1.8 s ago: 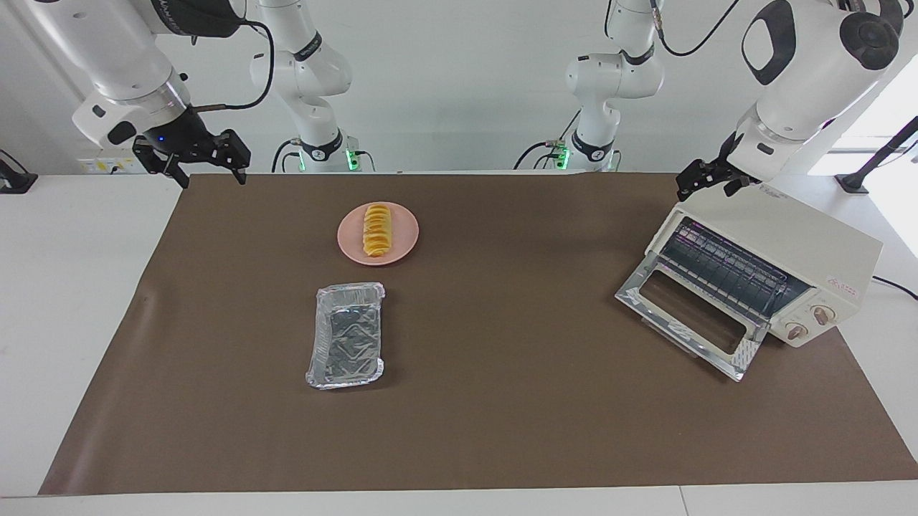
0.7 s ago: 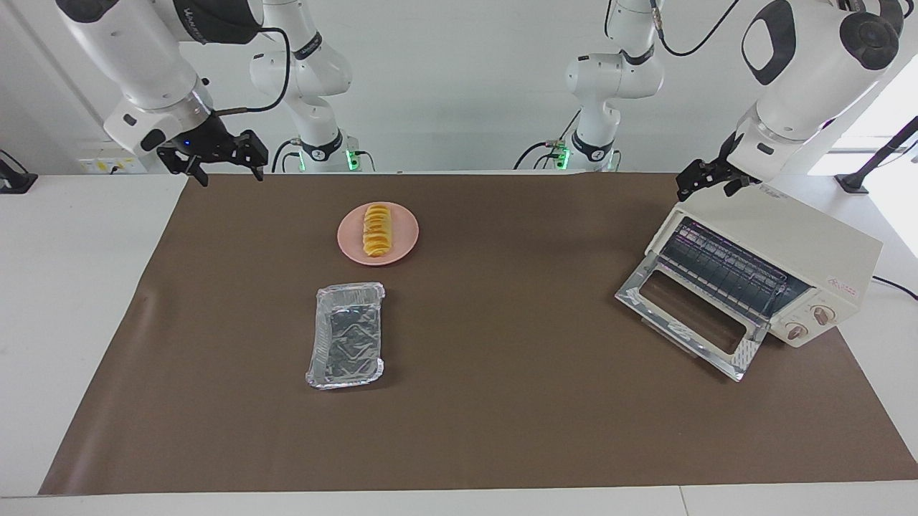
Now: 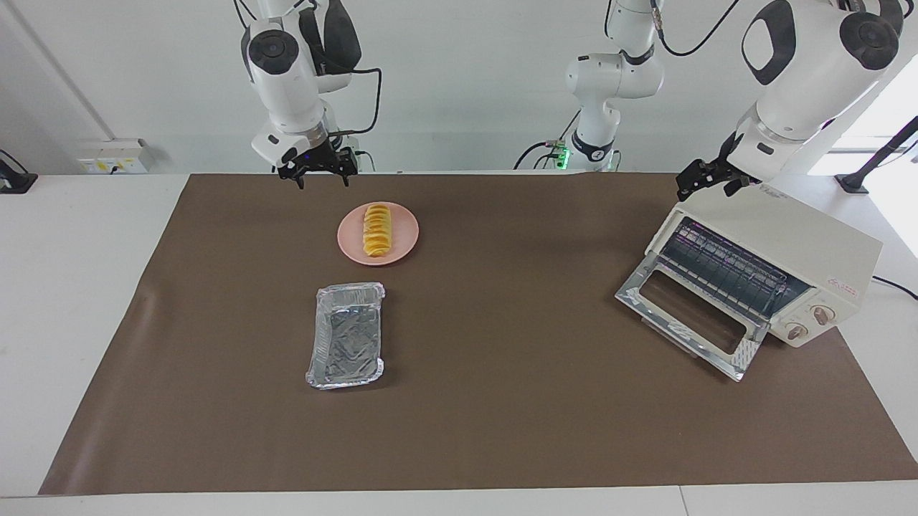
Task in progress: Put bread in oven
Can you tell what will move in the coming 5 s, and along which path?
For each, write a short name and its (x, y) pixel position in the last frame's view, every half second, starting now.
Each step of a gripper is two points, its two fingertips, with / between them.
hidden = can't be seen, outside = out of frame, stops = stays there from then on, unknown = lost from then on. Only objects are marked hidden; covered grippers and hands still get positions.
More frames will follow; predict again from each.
yellow bread loaf: (377, 229) (377, 229) (377, 229) (380, 230) (378, 232) (368, 239) (333, 283) (342, 326) (349, 334) (355, 340) (359, 341)
robot's right gripper: (302, 186)/(344, 184) (343, 211)/(381, 208) (358, 236)/(393, 233) (370, 239)/(393, 237) (381, 237)/(387, 236) (366, 246)/(373, 245) (332, 289)/(340, 288) (340, 334)/(347, 334) (346, 347)/(353, 346) (337, 345)/(365, 343) (315, 329)/(359, 326)

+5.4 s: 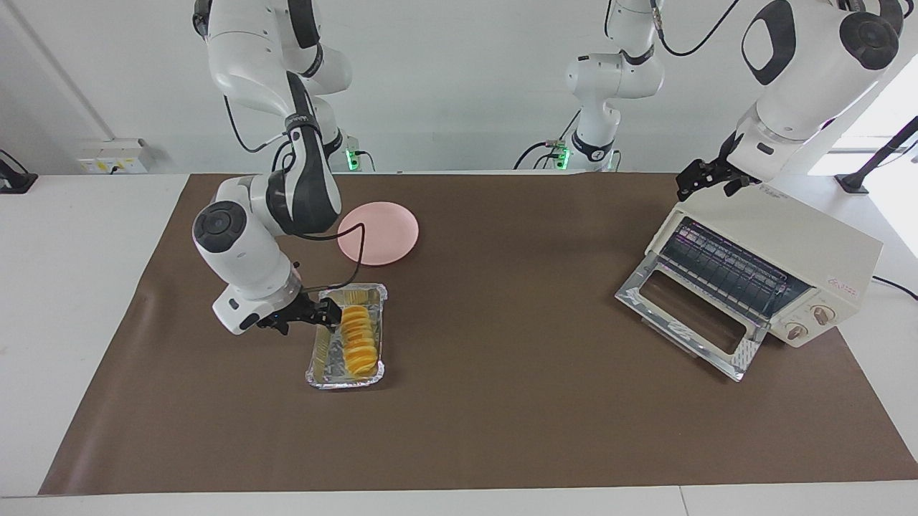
yellow bread loaf: (359, 341) (359, 341) (360, 341) (364, 337) (409, 316) (485, 296) (531, 292) (521, 300) stops
aluminium foil tray: (347, 335) (347, 335) (349, 335) (354, 333) (405, 311) (484, 290) (531, 287) (520, 294) stops
robot's left gripper: (685, 197)/(728, 192) (685, 197)/(728, 192) (685, 197)/(728, 192) (685, 197)/(728, 192) (685, 197)/(728, 192) (679, 197)/(723, 192) (650, 200)/(694, 201) (657, 204)/(700, 203) (649, 209)/(692, 207) (605, 226)/(648, 222) (502, 263)/(544, 257)
robot's right gripper: (287, 331)/(331, 329) (296, 338)/(336, 337) (315, 340)/(325, 339) (325, 339)/(326, 338) (359, 310)/(360, 310) (468, 277)/(469, 277) (497, 292)/(497, 292) (489, 295)/(490, 295) (478, 291)/(504, 290) (424, 269)/(469, 270) (308, 247)/(357, 243)

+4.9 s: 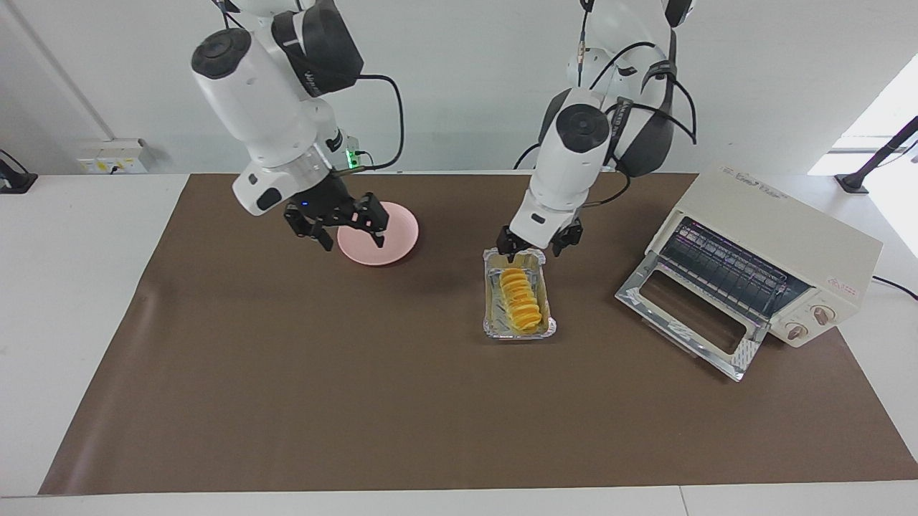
yellow bread loaf: (521, 300) (521, 300) (521, 300) (521, 300) (521, 299) (530, 295) (616, 295) (676, 283) (706, 278) (721, 274) (727, 272)
aluminium foil tray: (518, 294) (518, 294) (518, 294) (518, 294) (519, 293) (530, 291) (615, 293) (677, 281) (709, 275) (725, 274) (732, 274)
robot's left gripper: (513, 260)/(555, 254) (470, 275)/(510, 270) (469, 293)/(506, 287) (475, 300)/(500, 296) (487, 298)/(489, 298) (499, 295)/(499, 295) (597, 304)/(598, 304) (665, 296)/(665, 295) (687, 292)/(687, 291) (702, 286)/(702, 285) (710, 284)/(711, 284)
robot's right gripper: (332, 247)/(379, 244) (219, 245)/(271, 237) (192, 199)/(244, 192) (192, 195)/(244, 189) (189, 206)/(242, 201) stops

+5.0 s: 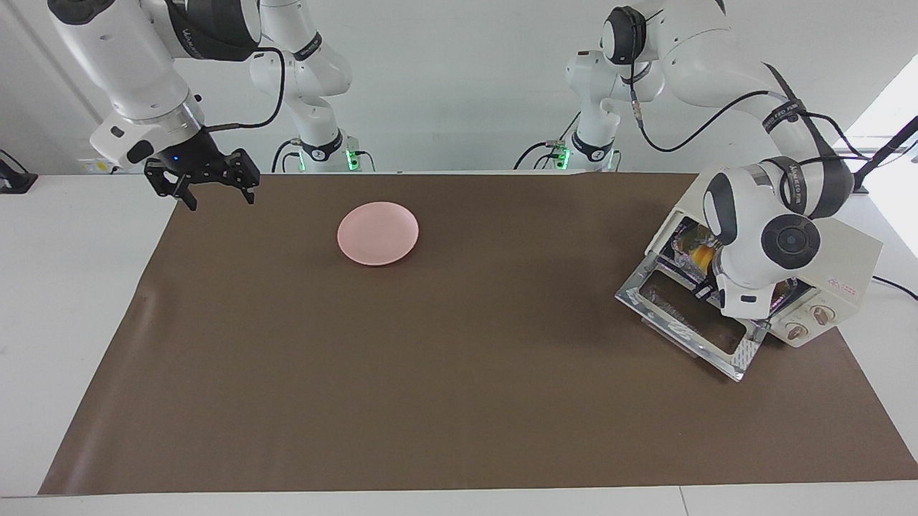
robot's left gripper: (710, 285)/(711, 284) (716, 281)/(716, 281) (713, 287)/(722, 279) (704, 300)/(736, 273) (703, 305)/(738, 278) (702, 265)/(744, 245) (695, 226)/(742, 215) (683, 191)/(731, 186) (677, 179)/(724, 176) (677, 183)/(724, 180) (678, 187)/(726, 184)

